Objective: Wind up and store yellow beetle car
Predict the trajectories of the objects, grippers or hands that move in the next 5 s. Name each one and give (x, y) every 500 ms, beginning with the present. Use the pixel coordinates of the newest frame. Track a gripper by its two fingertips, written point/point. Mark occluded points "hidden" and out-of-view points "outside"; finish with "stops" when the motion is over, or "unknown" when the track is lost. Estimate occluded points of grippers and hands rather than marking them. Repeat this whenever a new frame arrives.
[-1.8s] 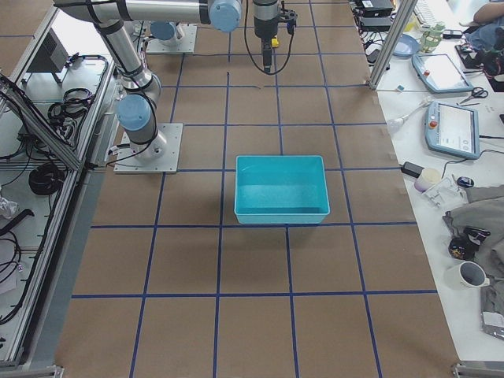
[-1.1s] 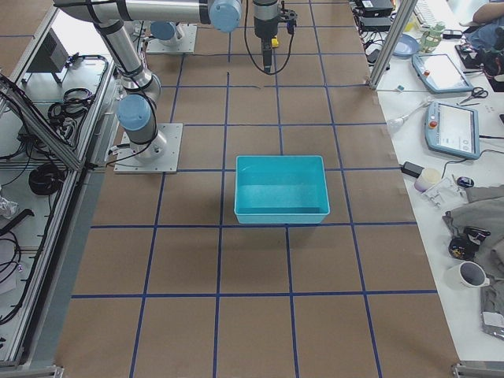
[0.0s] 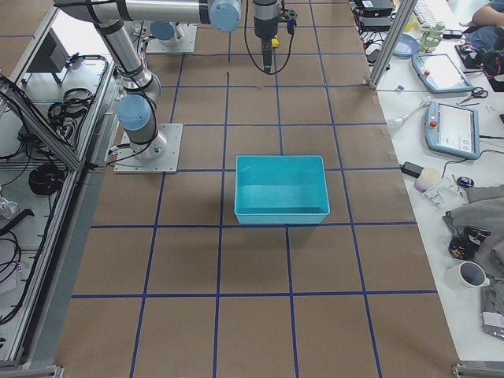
robot's left gripper: outside outside outside outside outside outside (283, 13)/(268, 15) (284, 25)/(268, 26) (283, 31)/(268, 32) (280, 37)/(267, 37) (277, 39)/(270, 39)

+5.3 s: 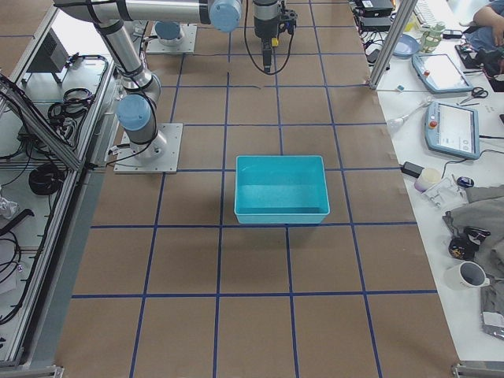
yellow toy beetle car: (275, 42) (274, 38) hidden hidden hidden hidden (278, 54) (282, 71) (287, 90) (292, 108) (293, 111)
robot's left gripper: (277, 38)/(270, 38) (277, 34)/(269, 34) (276, 31)/(269, 31) (276, 30)/(268, 30) (275, 29)/(268, 29) (279, 27)/(265, 28) (280, 26)/(265, 26) (281, 25)/(266, 26) (283, 21)/(269, 24) (289, 7)/(279, 15) outside
robot's right gripper: (267, 57)/(267, 72) (267, 57)/(267, 72) (267, 57)/(267, 72) (267, 57)/(267, 72) (267, 57)/(267, 73) (267, 57)/(267, 73) (267, 57)/(267, 73) (268, 57)/(268, 73) (269, 58)/(270, 74) (273, 68)/(276, 84) (284, 84)/(300, 95)

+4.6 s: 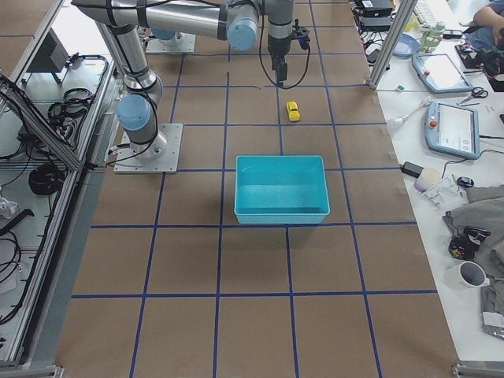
yellow toy beetle car: (293, 111) (293, 111) (293, 111) (293, 111) (293, 111) (293, 111) (295, 109) (300, 113) (306, 119) (301, 146) (294, 167)
robot's left gripper: (289, 3)/(280, 12) outside outside stops
robot's right gripper: (274, 70)/(279, 86) (285, 88)/(303, 97) (287, 98)/(308, 100) (285, 102)/(304, 101) (284, 105)/(302, 104) (279, 109)/(297, 108) (285, 110)/(294, 110) (300, 99)/(310, 99) (306, 108)/(318, 108) (293, 146)/(306, 147) (285, 173)/(297, 173)

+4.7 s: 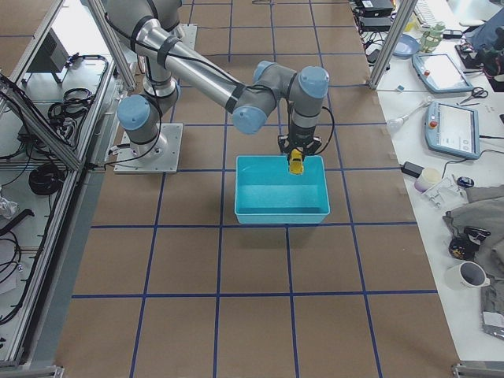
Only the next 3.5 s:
yellow toy beetle car: (296, 161) (292, 171) (288, 180) (285, 189) stops
robot's right gripper: (288, 160)/(301, 160) (282, 179)/(294, 179) (278, 184)/(290, 184) (277, 179)/(300, 179) (286, 157)/(312, 157) (287, 114)/(310, 123) (287, 79)/(298, 95) (284, 62)/(286, 79)

